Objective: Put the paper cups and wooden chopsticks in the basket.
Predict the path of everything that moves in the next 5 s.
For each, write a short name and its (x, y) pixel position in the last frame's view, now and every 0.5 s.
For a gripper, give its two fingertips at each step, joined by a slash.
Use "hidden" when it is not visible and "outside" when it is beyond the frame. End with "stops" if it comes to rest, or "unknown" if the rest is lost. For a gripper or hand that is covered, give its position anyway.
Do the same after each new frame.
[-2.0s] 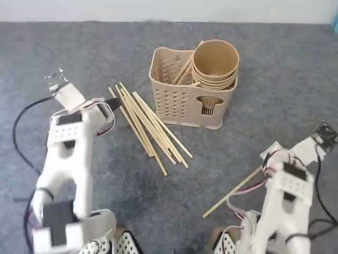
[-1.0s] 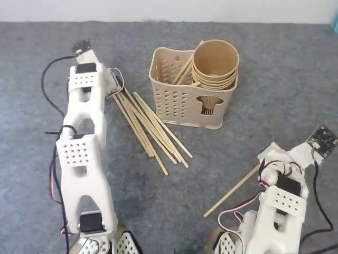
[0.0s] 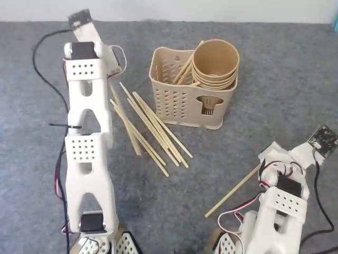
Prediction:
wooden chopstick: (241, 183) (262, 151) (258, 104) (225, 51) (201, 51) (185, 63) (184, 69) stops
wooden chopstick: (123, 116) (108, 103) (87, 107) (60, 132) (56, 142) (56, 134) (59, 79) (109, 37) (155, 44) (175, 58) (182, 67)
left gripper: (109, 86)/(112, 84) (94, 66)/(98, 64) (67, 59)/(73, 57) (32, 93)/(38, 89) (26, 112)/(32, 108) (23, 108)/(29, 104) (10, 47)/(16, 44) (71, 0)/(78, 0) (142, 0)/(149, 0) (144, 4)/(158, 4) (118, 26)/(141, 26)
right gripper: (263, 160)/(267, 164) (291, 116)/(296, 119) (294, 57)/(301, 58) (251, 8)/(261, 9) (222, 0)/(240, 0) (209, 5)/(235, 5) (240, 44)/(258, 46) (273, 133)/(284, 137) (268, 157)/(275, 161) (267, 158)/(274, 163) (263, 160)/(271, 164)

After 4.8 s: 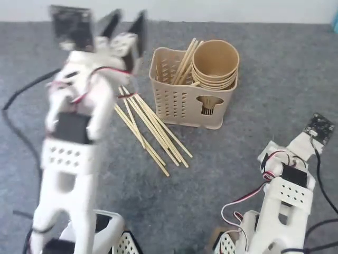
wooden chopstick: (130, 113) (130, 113) (130, 113) (130, 113) (130, 114) (129, 117) (127, 120) (118, 123) (93, 135) (91, 142) (91, 146)
wooden chopstick: (144, 117) (144, 117) (144, 117) (144, 117) (143, 118) (140, 118) stops
wooden chopstick: (153, 132) (153, 132) (153, 132) (153, 132) (151, 133) (147, 135) (144, 137) stops
left gripper: (119, 10)/(144, 10) (116, 51)/(135, 49) (114, 93)/(127, 88) (116, 106)/(127, 99) (119, 100)/(130, 95) (118, 96)/(125, 93) (115, 93)/(120, 92) (101, 94)/(106, 92) (65, 105)/(70, 102) (50, 108)/(59, 106) (48, 113)/(58, 107)
right gripper: (267, 158)/(274, 163) (257, 162)/(266, 165) (247, 165)/(258, 166) (243, 167)/(255, 167) (243, 167)/(255, 167) (243, 167)/(255, 167) (243, 167)/(254, 167) (235, 170)/(247, 169) (203, 171)/(215, 166) (169, 157)/(182, 151) (151, 160)/(162, 154)

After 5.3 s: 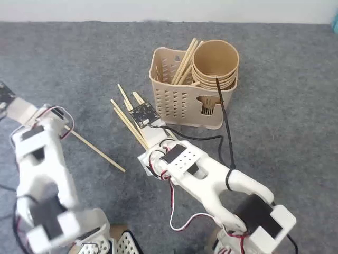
wooden chopstick: (91, 146) (91, 146) (91, 146) (92, 146) (93, 146) (94, 147) (94, 152) (94, 154) (94, 153) (95, 151) (96, 150)
wooden chopstick: (137, 119) (137, 120) (137, 120) (137, 120) (137, 120) (137, 120) (137, 120) (136, 120) (135, 122) (124, 115) (128, 92)
wooden chopstick: (144, 137) (137, 140) stops
left gripper: (50, 120)/(60, 112) (50, 121)/(59, 115) (54, 122)/(60, 117) (61, 122)/(66, 119) (67, 123)/(72, 120) (72, 123)/(76, 120) (73, 122)/(77, 119) (72, 120)/(77, 118) (71, 119)/(76, 116) (75, 116)/(80, 113) (78, 114)/(82, 112)
right gripper: (147, 159)/(159, 152) (148, 158)/(154, 155) (147, 158)/(154, 155) (148, 157)/(156, 154) (149, 157)/(158, 153) (149, 155)/(159, 150) (144, 149)/(154, 143) (139, 140)/(148, 135) (134, 127)/(140, 124) (122, 114)/(126, 112) (123, 87)/(127, 84)

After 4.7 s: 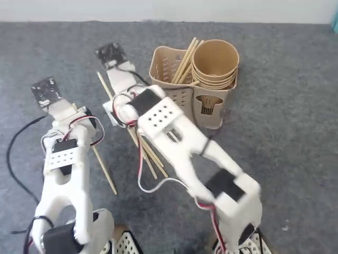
wooden chopstick: (96, 150) (96, 150) (95, 151) (95, 151) (95, 151) (95, 151) (95, 151) (89, 146) (116, 85) (137, 28) (172, 40)
wooden chopstick: (117, 110) (136, 79) (159, 62) (170, 51) (179, 42) (184, 69) stops
left gripper: (78, 114)/(82, 112) (78, 114)/(82, 112) (78, 114)/(82, 112) (78, 114)/(82, 112) (78, 114)/(82, 112) (78, 114)/(82, 112) (78, 114)/(82, 112) (69, 111)/(74, 107) (94, 42)/(100, 40) (124, 0)/(131, 0) (165, 0)/(175, 0)
right gripper: (115, 108)/(119, 106) (128, 73)/(133, 69) (153, 48)/(159, 45) (166, 34)/(172, 32) (177, 23)/(182, 22) (183, 20)/(202, 14) (208, 54)/(212, 52) (263, 105)/(267, 104) (263, 123)/(267, 122) (261, 126)/(265, 126) (261, 126)/(265, 126)

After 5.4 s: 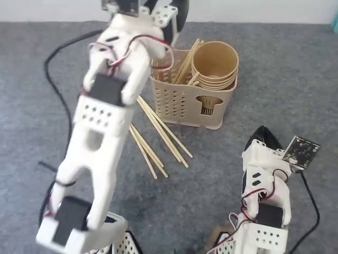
wooden chopstick: (137, 140) (137, 140) (137, 140) (137, 140) (137, 140) (137, 140) (133, 135) (121, 87) (139, 54) (164, 38) (179, 64)
left gripper: (163, 0)/(186, 0) (141, 44)/(159, 42) (119, 88)/(132, 84) (112, 108)/(122, 103) (116, 110)/(123, 107) (120, 113)/(125, 110) (116, 106)/(120, 103) (103, 47)/(108, 45) (126, 17)/(132, 16) (151, 0)/(162, 0) (127, 9)/(152, 10)

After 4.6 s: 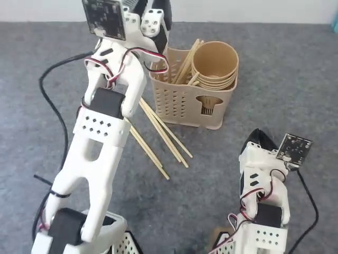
wooden chopstick: (168, 45) (182, 69) stops
wooden chopstick: (163, 124) (163, 124) (163, 124) (163, 124) (163, 124) (163, 124) (163, 124) (159, 127) (139, 115) (137, 72) (165, 42)
wooden chopstick: (156, 127) (156, 127) (156, 127) (156, 127) (156, 127) (156, 127) (156, 127) (154, 128) (151, 131) stops
left gripper: (149, 0)/(166, 0) (122, 11)/(149, 13) (99, 108)/(111, 103) (103, 120)/(115, 113) (102, 122)/(114, 114) (102, 122)/(114, 114) (102, 122)/(114, 114) (102, 121)/(114, 113) (101, 114)/(113, 106) (100, 110)/(112, 102) (100, 110)/(112, 102)
right gripper: (256, 129)/(259, 129) (256, 129)/(259, 129) (238, 144)/(242, 143) (197, 159)/(202, 157) (183, 153)/(189, 149) (172, 141)/(181, 136) (170, 142)/(178, 137) (168, 144)/(172, 141) (152, 134)/(157, 131) (148, 93)/(153, 90) (166, 54)/(171, 52)

